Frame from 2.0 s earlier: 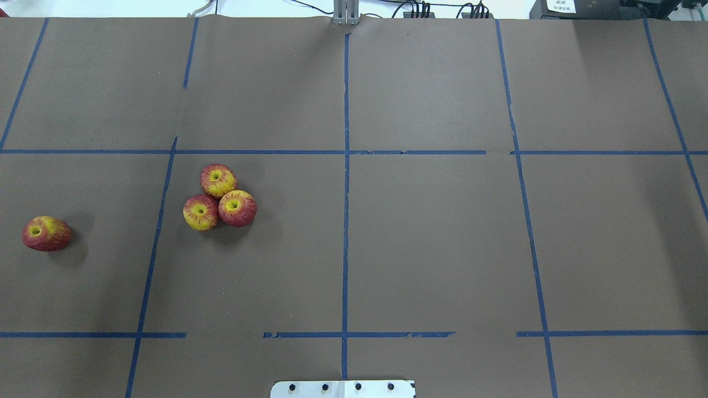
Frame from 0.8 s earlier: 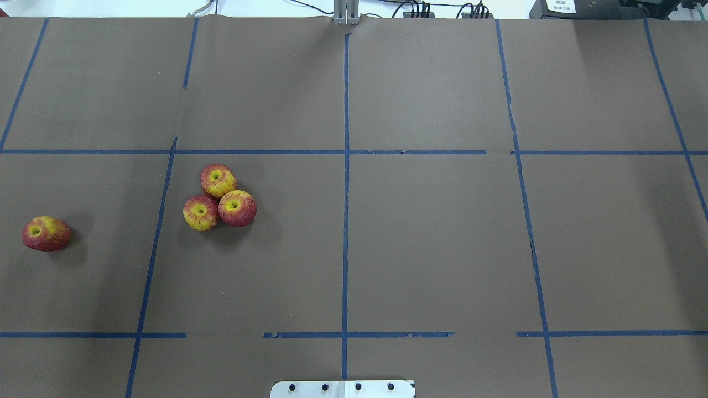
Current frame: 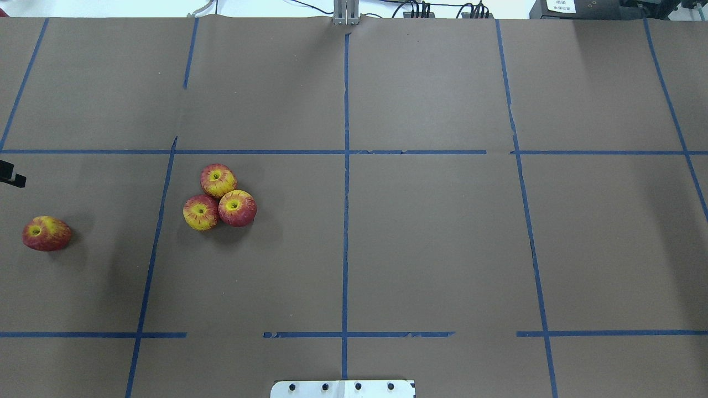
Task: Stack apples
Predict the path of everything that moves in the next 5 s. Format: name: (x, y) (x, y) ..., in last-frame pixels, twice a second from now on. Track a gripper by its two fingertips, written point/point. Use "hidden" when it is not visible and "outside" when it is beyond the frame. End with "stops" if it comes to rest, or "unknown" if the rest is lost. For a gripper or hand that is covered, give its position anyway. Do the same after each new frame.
red-yellow apple: (46, 233) (46, 233) (46, 233) (47, 233) (47, 233) (51, 232) (90, 214) (157, 185) (174, 188) (190, 190) (200, 191)
robot's left gripper: outside/(21, 183) (14, 209)/(52, 206) (22, 217)/(62, 215) (28, 226)/(67, 224) (34, 235)/(73, 234) (36, 241)/(68, 239) (78, 222)/(109, 215) (156, 194)/(186, 183) (176, 198)/(207, 187) (188, 201)/(219, 190) (193, 200)/(223, 190)

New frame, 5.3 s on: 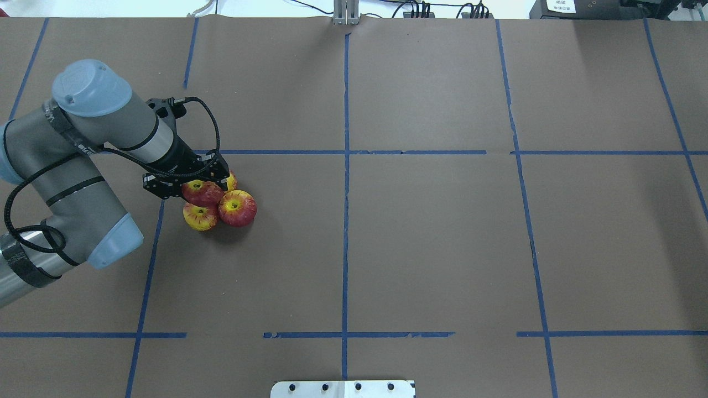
robot's left gripper: (193, 200)/(224, 190) (193, 200)/(224, 190) (192, 198)/(229, 186) (186, 196)/(227, 183) (134, 166)/(176, 155) (11, 149)/(57, 147) outside outside outside stops

